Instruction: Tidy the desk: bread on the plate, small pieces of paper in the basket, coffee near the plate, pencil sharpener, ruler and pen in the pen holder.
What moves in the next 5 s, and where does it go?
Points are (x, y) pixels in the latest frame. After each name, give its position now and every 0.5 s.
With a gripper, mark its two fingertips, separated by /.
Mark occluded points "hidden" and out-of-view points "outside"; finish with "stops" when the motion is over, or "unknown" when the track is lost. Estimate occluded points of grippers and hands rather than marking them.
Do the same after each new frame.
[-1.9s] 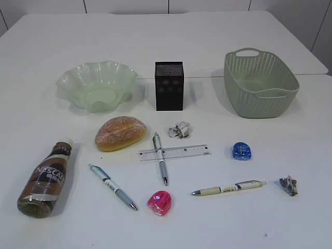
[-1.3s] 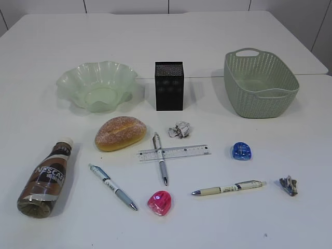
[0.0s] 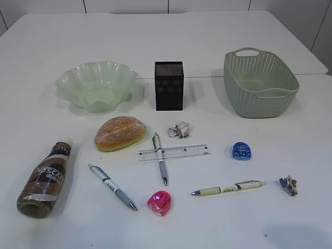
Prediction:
robot's left gripper: outside outside outside/(14, 94) (55, 92)/(80, 105) (65, 88)/(86, 101) (84, 86)/(103, 103) (105, 113)/(122, 129) (116, 111)/(133, 126) (115, 121)/(131, 136) (115, 126)/(129, 140) (115, 127)/(122, 134)
robot's right gripper: outside outside (331, 126)/outside (318, 115)/outside (312, 113)/outside (309, 115)/outside (309, 114)/outside (309, 114)/outside (309, 111)/outside stops

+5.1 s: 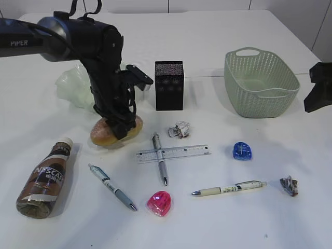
sugared bread roll: (117, 130) (122, 113) (118, 80) (97, 60) (90, 65) (94, 77) (93, 84) (98, 90) (102, 88) stops
robot's left gripper: (115, 124)/(122, 131) (124, 113)/(132, 118) (123, 68)/(134, 70) (77, 56)/(88, 58) (84, 51)/(95, 52) (91, 78)/(101, 79) (87, 81)/(100, 83) (82, 79)/(104, 81) (61, 57)/(85, 61) (50, 29)/(77, 30) (18, 28)/(50, 29)
robot's right gripper: (308, 109)/outside (307, 105)/outside (307, 104)/outside (308, 105)/outside (307, 107)/outside (307, 112)/outside (307, 113)/outside (307, 113)/outside (309, 115)/outside (331, 147)/outside (322, 147)/outside

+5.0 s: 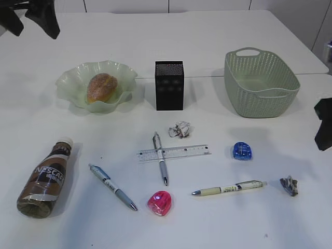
dark crumpled paper scrap: (289, 186) (289, 186) (289, 186) (289, 186) (289, 186) (290, 186) (290, 187) (293, 185) (295, 151) (288, 80) (277, 75)
robot's left gripper: (15, 28)/(47, 29) (5, 22)/(38, 23) (4, 22)/(37, 23) (5, 22)/(36, 23) stops
robot's right gripper: (319, 149)/outside (297, 171)/(321, 169) (286, 177)/(309, 174) (281, 187)/(303, 184) (280, 190)/(302, 187) (279, 191)/(301, 188) (289, 187)/(291, 187) (294, 192)/(296, 192) (294, 155)/(295, 155) (292, 60)/(293, 60) (281, 40)/(283, 40)

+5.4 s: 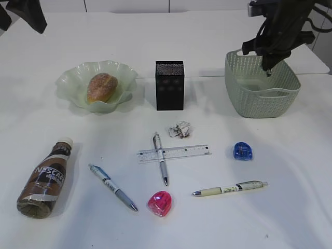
dark crumpled paper scrap: (268, 71) (265, 77) hidden hidden hidden hidden hidden hidden hidden hidden hidden
robot's left gripper: (7, 22)/(36, 23) (7, 22)/(36, 23) (7, 22)/(36, 23) (5, 20)/(35, 20) (4, 16)/(34, 16) stops
robot's right gripper: (266, 69)/(268, 69) (259, 75)/(270, 73) (258, 74)/(278, 71) (253, 42)/(275, 42) (205, 59)/(227, 57) (189, 91)/(210, 89) (181, 115)/(200, 114) (180, 122)/(199, 119) (180, 124)/(198, 120) (178, 127)/(197, 123) (177, 132)/(195, 128)

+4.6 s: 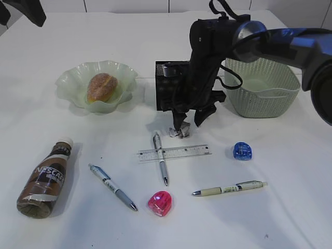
white crumpled paper scrap: (180, 130) (180, 130) (183, 133) (187, 137) (184, 128) (186, 111) (196, 90) (203, 73) (245, 66) (264, 67) hidden
robot's right gripper: (178, 127)/(196, 124) (177, 131)/(195, 128) (178, 131)/(190, 128) (186, 135)/(189, 135) (182, 118)/(184, 118) (183, 113)/(185, 112) (194, 84)/(196, 84) (204, 69)/(206, 69) (241, 62)/(243, 62) (267, 62)/(270, 62) (266, 73)/(268, 73)

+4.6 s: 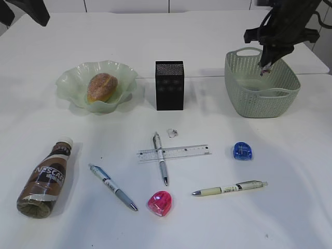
robot's left gripper: (10, 17)/(40, 16) (10, 17)/(40, 16) (11, 17)/(40, 16) (11, 17)/(40, 16) (11, 17)/(40, 16) (11, 17)/(41, 15) (9, 17)/(39, 15) (6, 71)/(37, 70) (9, 103)/(42, 100) (20, 120)/(55, 119) (27, 143)/(61, 144)
robot's right gripper: (266, 66)/(269, 66) (265, 78)/(267, 77) (259, 83)/(266, 83) (251, 84)/(275, 83) (254, 52)/(279, 52) (256, 37)/(282, 40) (262, 44)/(290, 47) (287, 58)/(319, 62) (311, 51)/outside (326, 99)/outside (330, 97)/outside

